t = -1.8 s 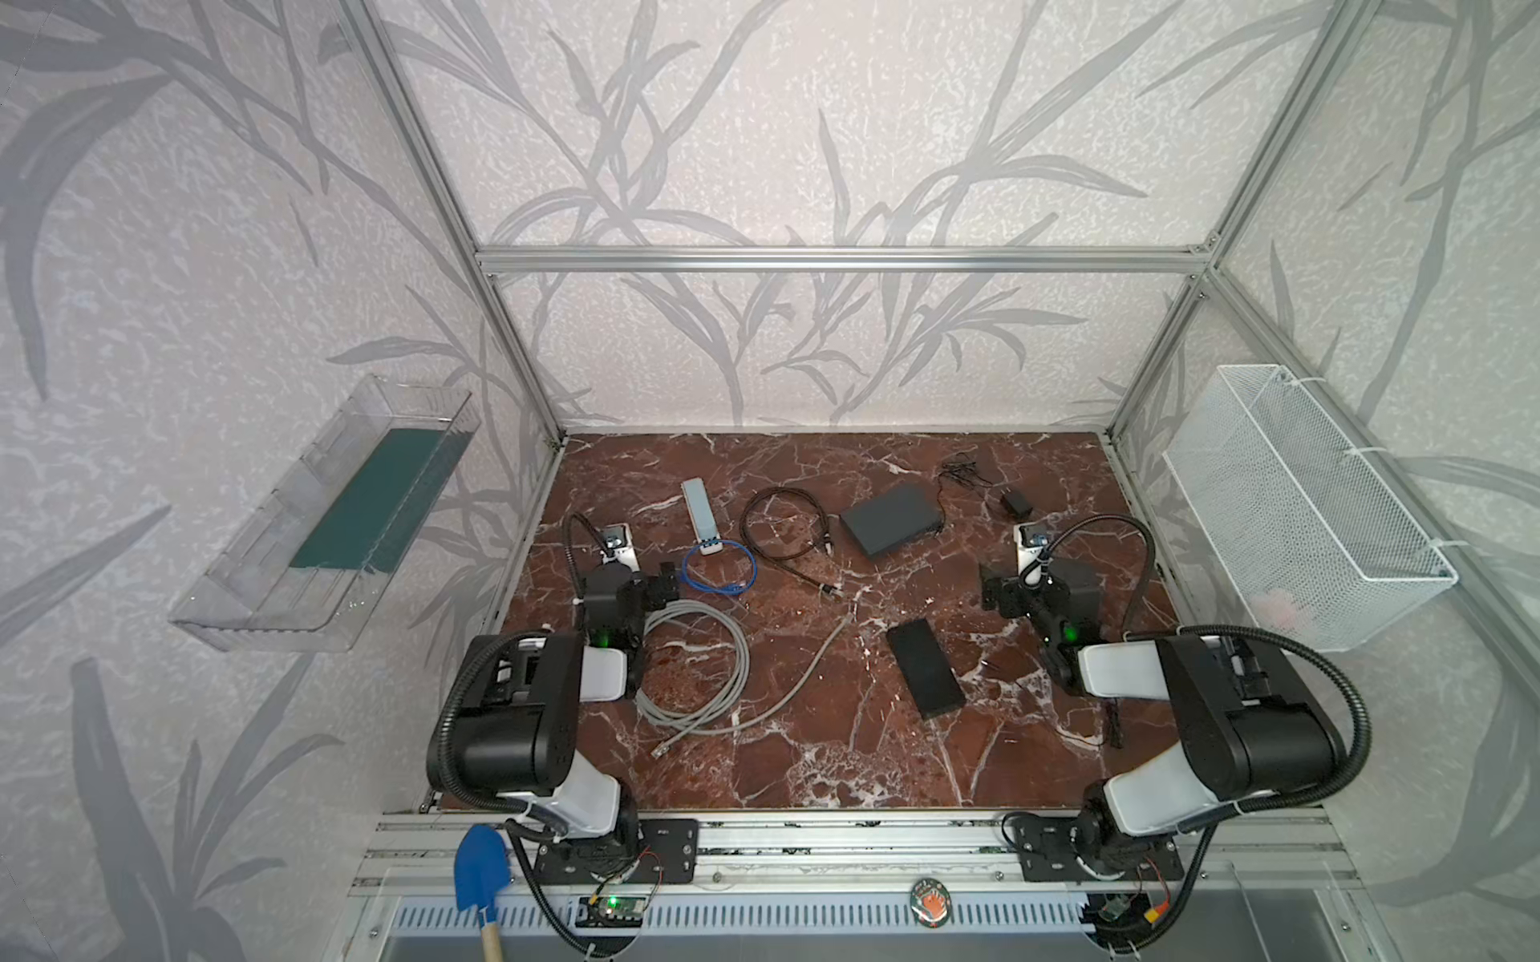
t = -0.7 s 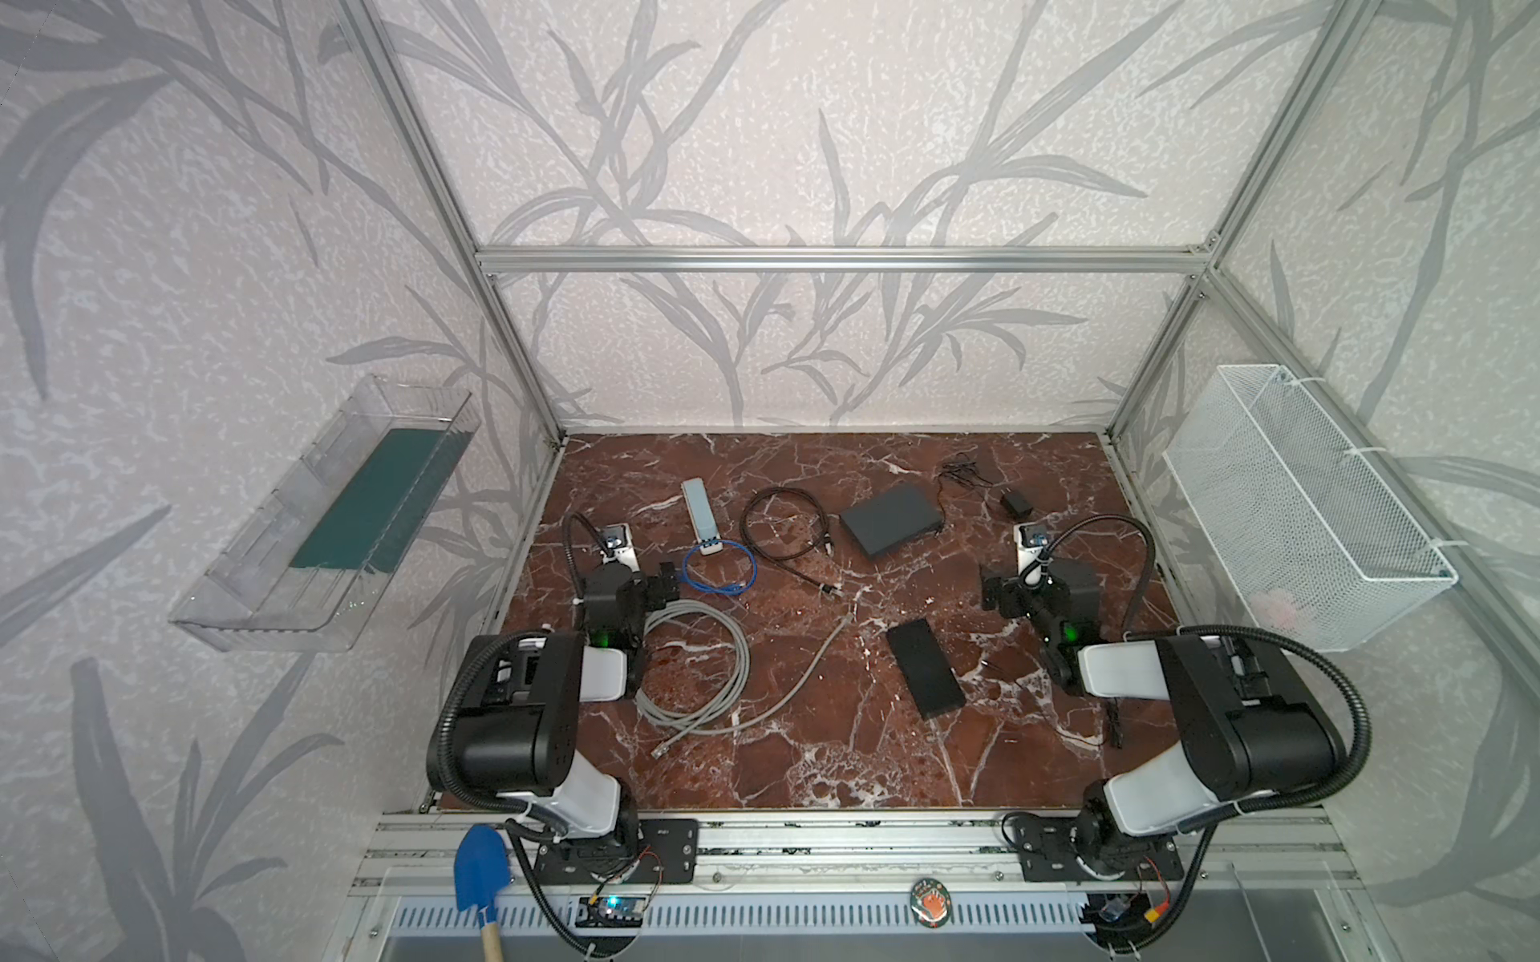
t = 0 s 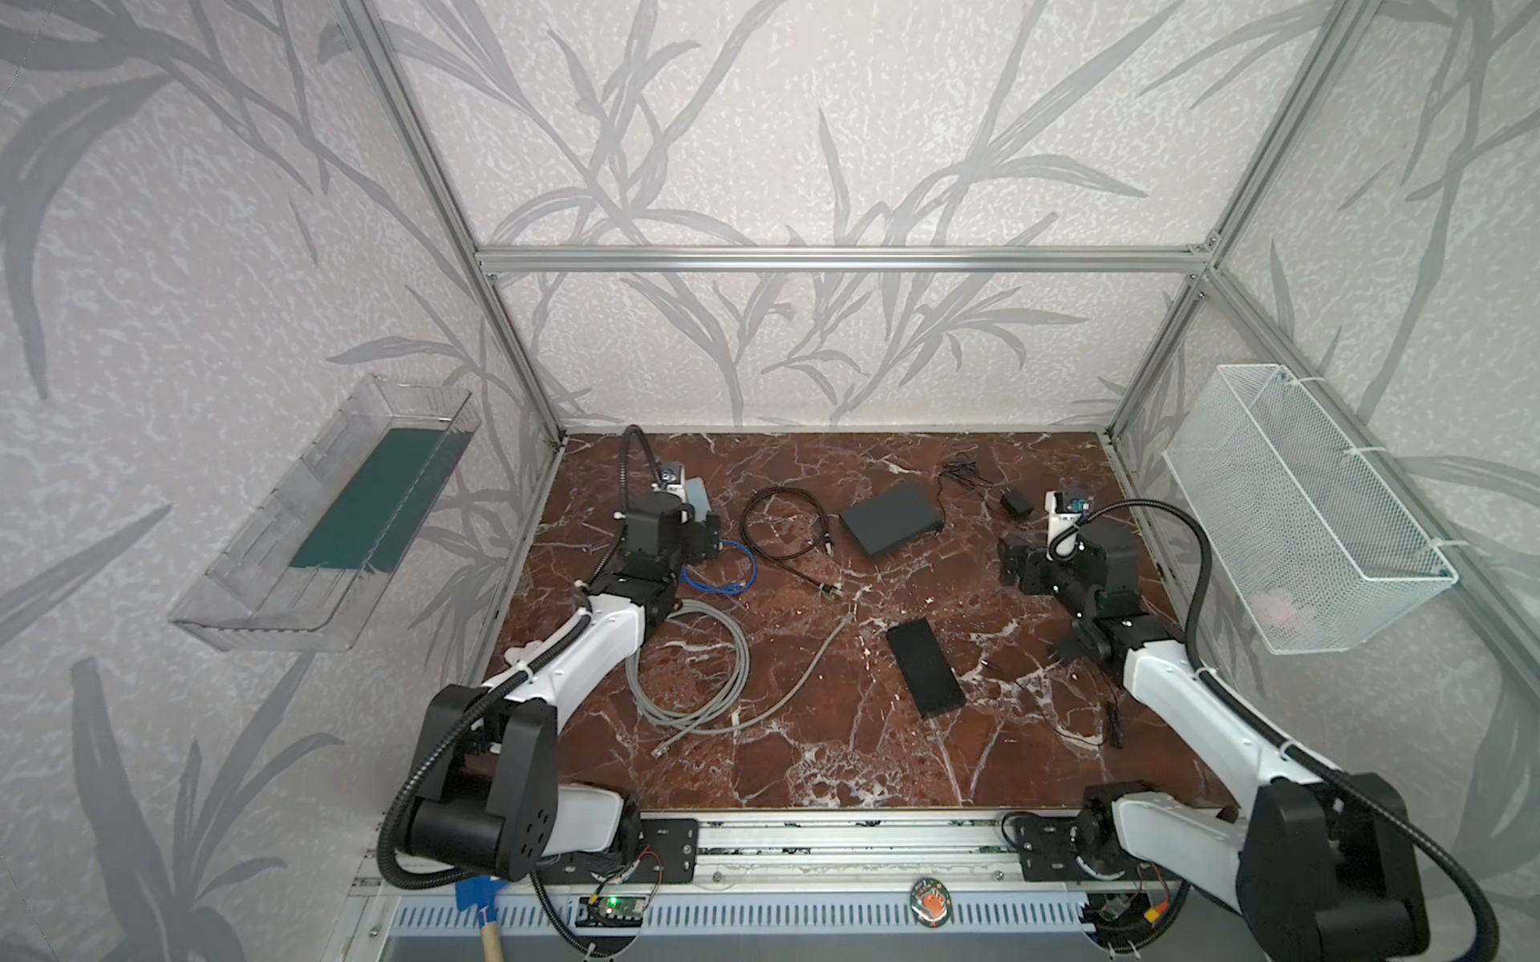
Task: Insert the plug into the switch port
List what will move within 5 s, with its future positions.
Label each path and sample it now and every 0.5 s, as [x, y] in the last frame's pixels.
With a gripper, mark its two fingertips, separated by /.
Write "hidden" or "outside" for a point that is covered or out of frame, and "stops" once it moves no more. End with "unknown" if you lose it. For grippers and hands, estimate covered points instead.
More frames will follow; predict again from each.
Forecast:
flat black network switch: [924, 666] [924, 666] [924, 666] [924, 666] [924, 666] [924, 666] [916, 653] [906, 624] [902, 611] stops
left gripper: [719, 524]/[717, 553] [835, 599]/[830, 637] [888, 618]/[885, 654] [909, 614]/[893, 640] [929, 609]/[901, 626] [934, 622]/[897, 631] [922, 614]/[884, 625] [905, 588]/[868, 602] [893, 573]/[862, 590] [885, 568]/[864, 588] [881, 564]/[864, 589]
right gripper: [1001, 548]/[1003, 580] [960, 637]/[970, 669] [970, 659]/[975, 700] [964, 652]/[972, 691] [959, 646]/[970, 682] [948, 677]/[968, 709] [940, 668]/[960, 697] [938, 627]/[955, 654] [953, 621]/[968, 644] [976, 641]/[991, 660] [983, 652]/[1000, 670]

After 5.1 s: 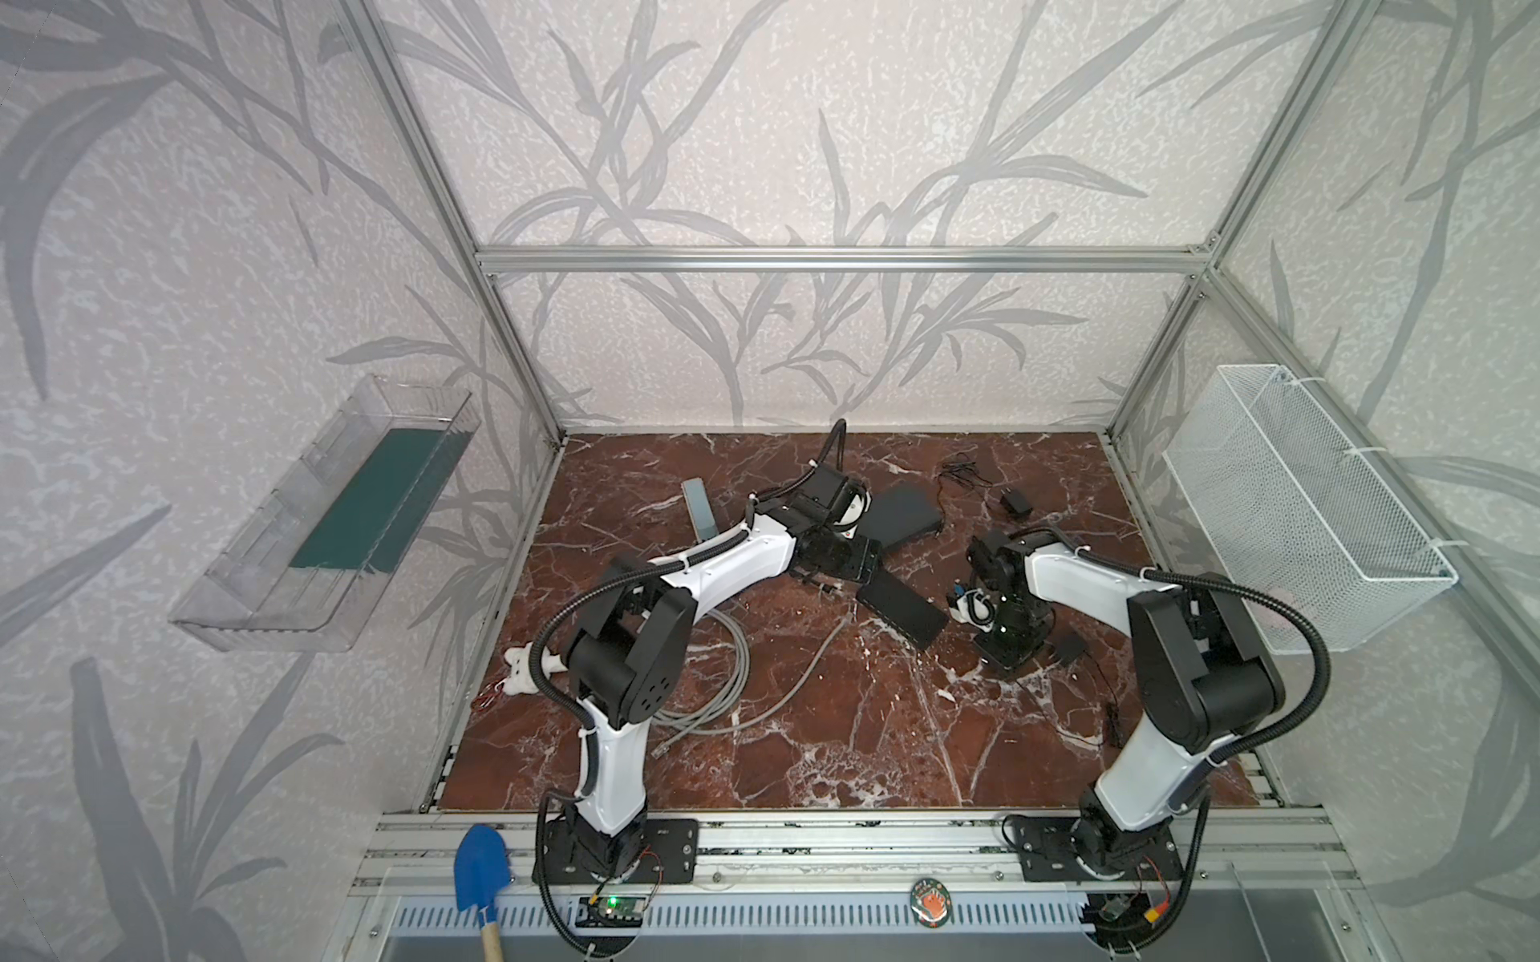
black power cord with plug: [1083, 693] [1083, 693] [1056, 679] [1039, 671] [1035, 673] stops
left gripper: [881, 563]/[864, 589] [881, 560]/[864, 587] [908, 583]/[880, 602] [931, 603]/[897, 618] stops
right gripper: [984, 654]/[1001, 671] [989, 664]/[1001, 678] [969, 637]/[981, 653] [957, 621]/[969, 638] [955, 622]/[967, 639] [952, 622]/[964, 639] [950, 620]/[962, 637] [956, 619]/[964, 633] [952, 626]/[959, 640] [945, 626]/[953, 640] [939, 623]/[946, 636]

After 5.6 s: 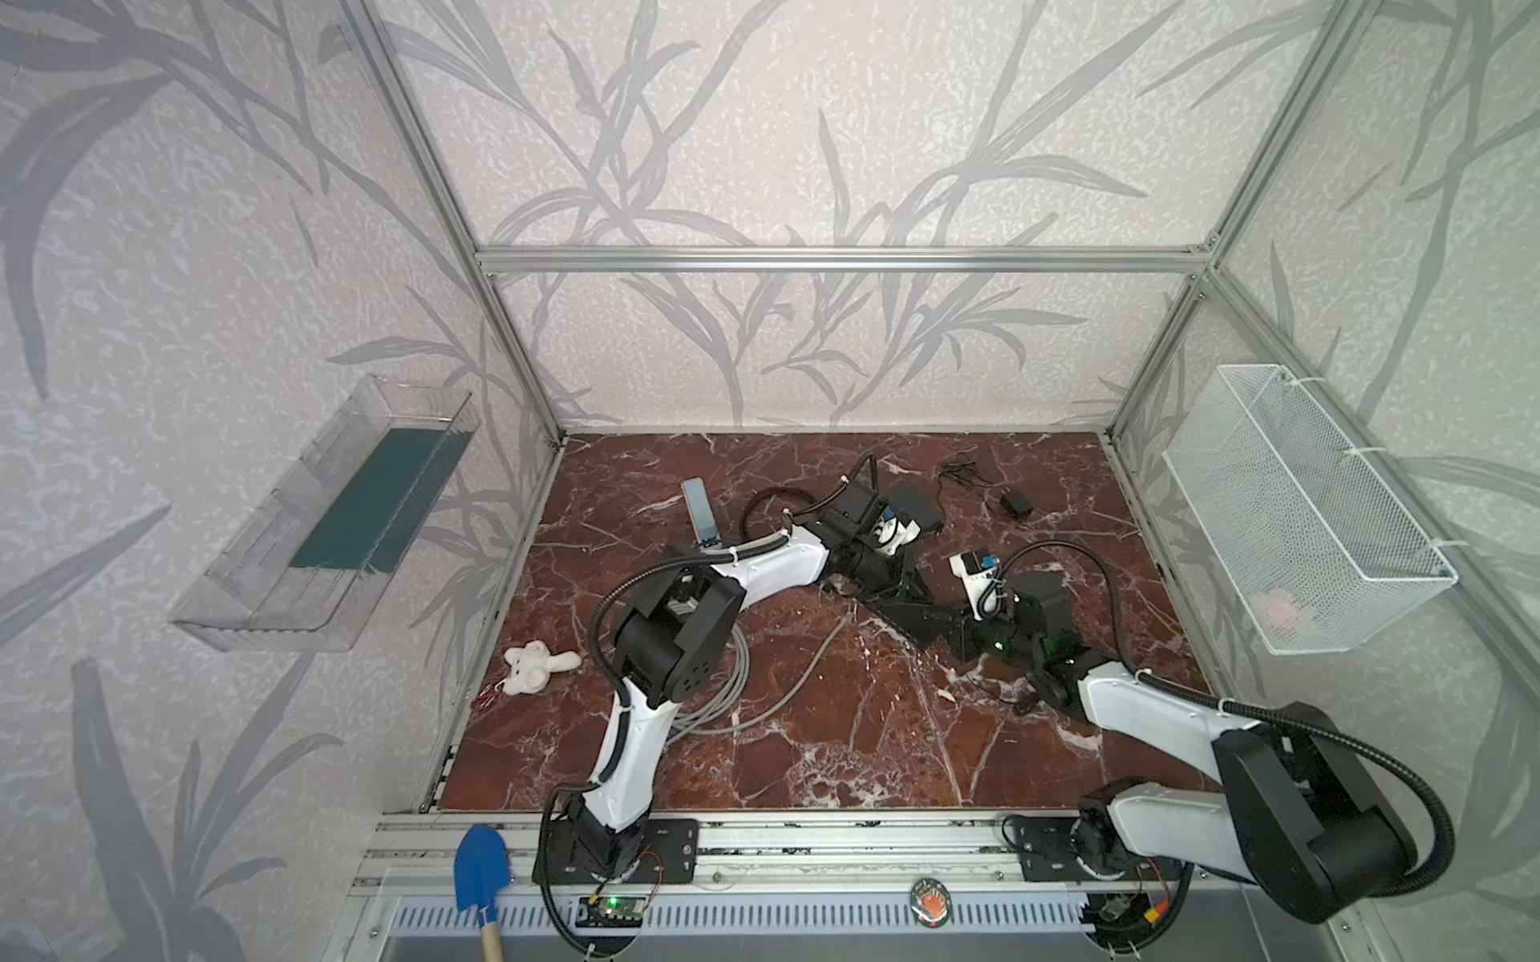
left gripper: [926, 592]/[893, 606] [929, 592]/[895, 606] [928, 592]/[895, 606] [924, 590]/[890, 604] [911, 581]/[876, 596] [898, 573]/[862, 587] stops
right gripper: [931, 620]/[938, 633] [927, 619]/[934, 631] [930, 621]/[937, 633] [937, 623]/[944, 636] [941, 626]/[948, 639] [945, 629]/[953, 642] [948, 635]/[955, 649] [947, 646]/[954, 660] [946, 657]/[953, 671] [941, 659]/[948, 676] [934, 659]/[943, 676]

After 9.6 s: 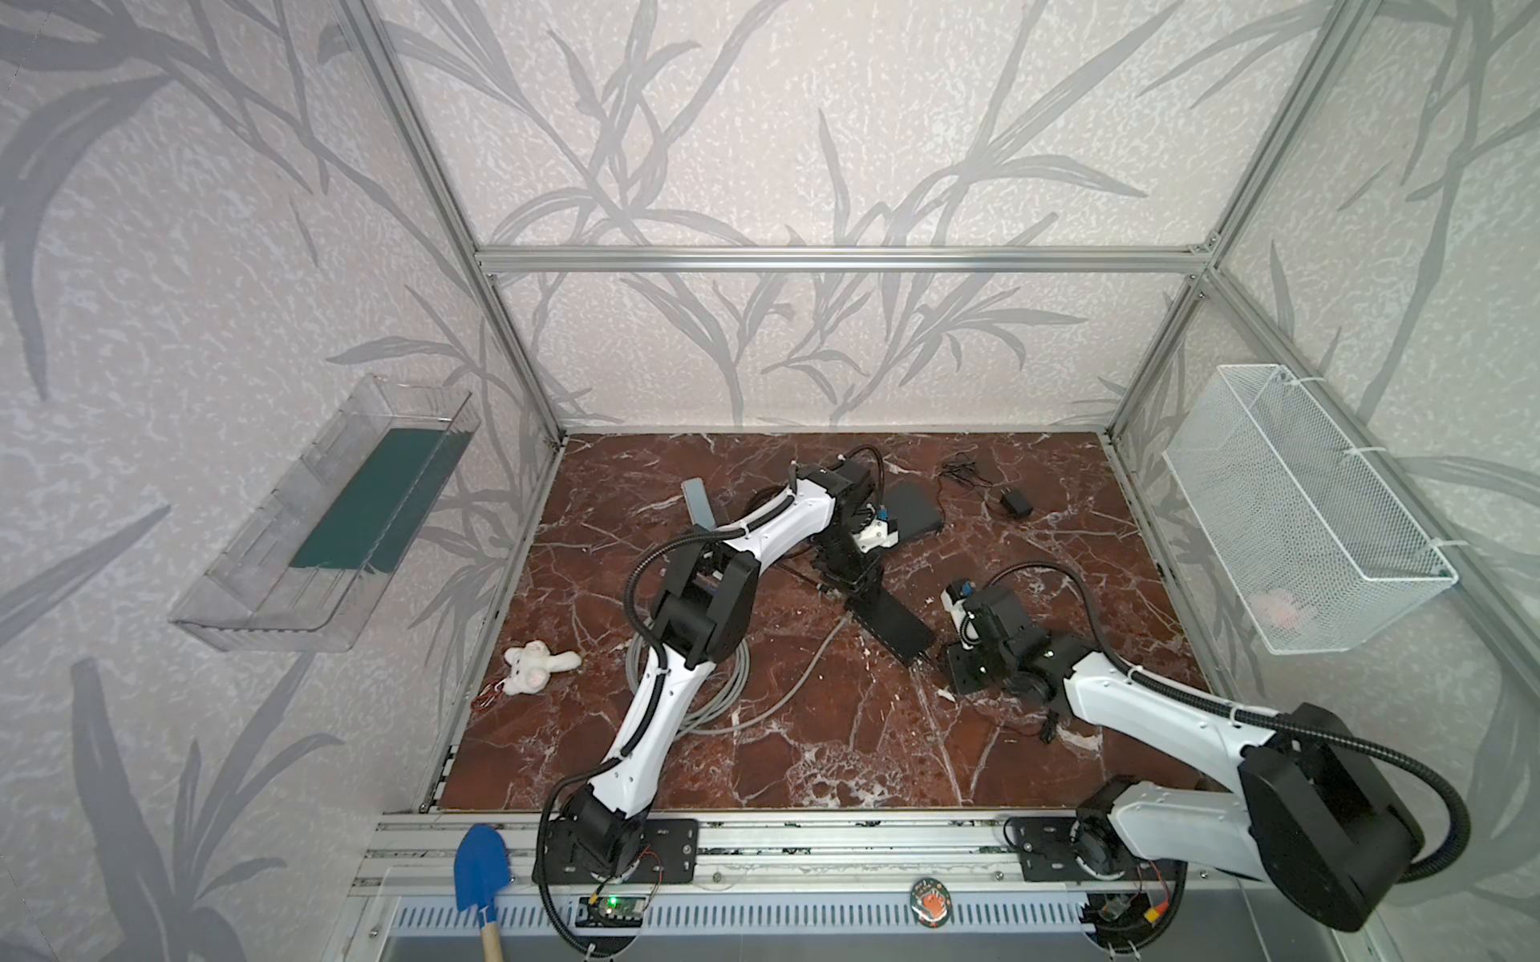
right gripper: [946, 664]/[953, 681] [936, 664]/[946, 681] [934, 666]/[943, 683] [932, 666]/[942, 683] [927, 665]/[936, 682] [919, 663]/[929, 680] [912, 661]/[922, 678] [924, 654]/[934, 671] stops

